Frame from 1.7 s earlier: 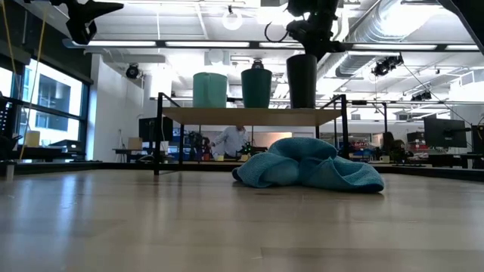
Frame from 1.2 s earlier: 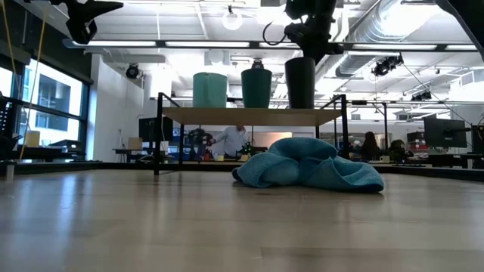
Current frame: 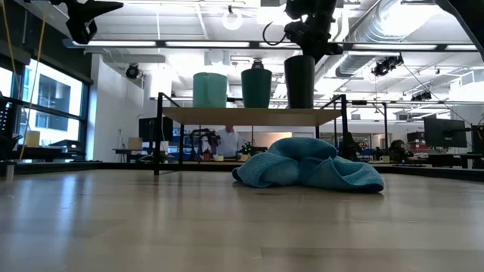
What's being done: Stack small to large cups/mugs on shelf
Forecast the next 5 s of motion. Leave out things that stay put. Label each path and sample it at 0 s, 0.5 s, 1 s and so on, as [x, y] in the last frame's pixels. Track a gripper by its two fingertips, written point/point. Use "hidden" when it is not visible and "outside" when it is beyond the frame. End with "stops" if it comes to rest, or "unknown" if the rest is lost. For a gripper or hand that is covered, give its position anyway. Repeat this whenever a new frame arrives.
robot's right gripper: [303, 79]/[303, 79] [303, 79]/[303, 79] [301, 78]/[305, 79] [300, 77]/[304, 79] [299, 76]/[303, 79] [299, 77]/[303, 79] [299, 77]/[303, 79] [297, 75]/[305, 80] [296, 64]/[304, 69] [307, 32]/[314, 39] outside

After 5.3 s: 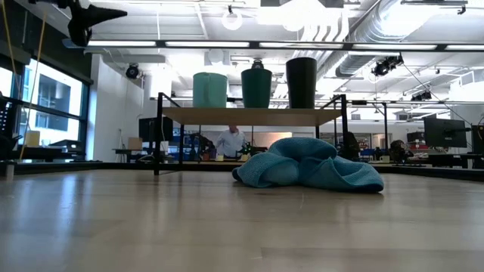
robot's left gripper: [128, 13]/outside outside outside outside outside stops
robot's right gripper: outside outside outside outside outside outside outside outside/[374, 1] outside/[369, 9] outside/[375, 1] outside

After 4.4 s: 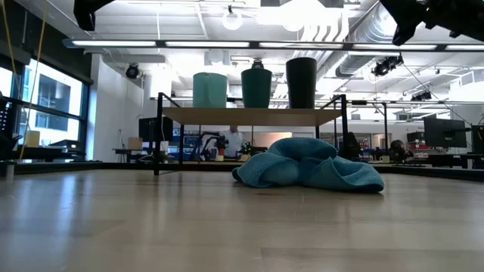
robot's left gripper: outside outside outside outside outside outside outside outside outside outside [125, 10]/outside
robot's right gripper: outside/[371, 7] outside outside outside outside outside [386, 39]/[373, 54] [383, 63]/[371, 76] [381, 75]/[370, 86] stops

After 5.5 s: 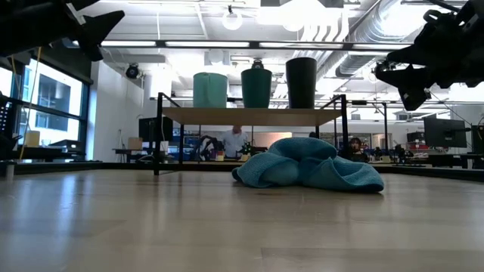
robot's left gripper: [124, 11]/outside [121, 7]/outside [132, 48]/[125, 32] [131, 63]/[120, 51] [129, 76]/[118, 64] [129, 76]/[118, 63] [129, 76]/[118, 63] [129, 87]/[117, 75] [130, 90]/[116, 74] [135, 58]/[123, 40] [126, 36]/[113, 15]
robot's right gripper: [380, 73]/[370, 89] [381, 73]/[370, 88] [381, 73]/[370, 88] [381, 72]/[371, 89] [386, 71]/[373, 85] [384, 83]/[371, 96] [383, 84]/[371, 97] [383, 89]/[371, 100] [382, 97]/[370, 110] [383, 70]/[368, 82] [393, 43]/[375, 56]

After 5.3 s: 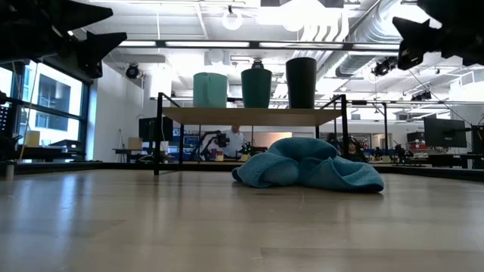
robot's left gripper: [126, 33]/[112, 13] [126, 44]/[113, 24] [126, 44]/[112, 24] [126, 45]/[113, 25] [126, 45]/[113, 25] [126, 46]/[113, 26] [124, 55]/[108, 41] stops
robot's right gripper: [408, 21]/[387, 35] [410, 42]/[388, 57] [391, 65]/[376, 77] stops

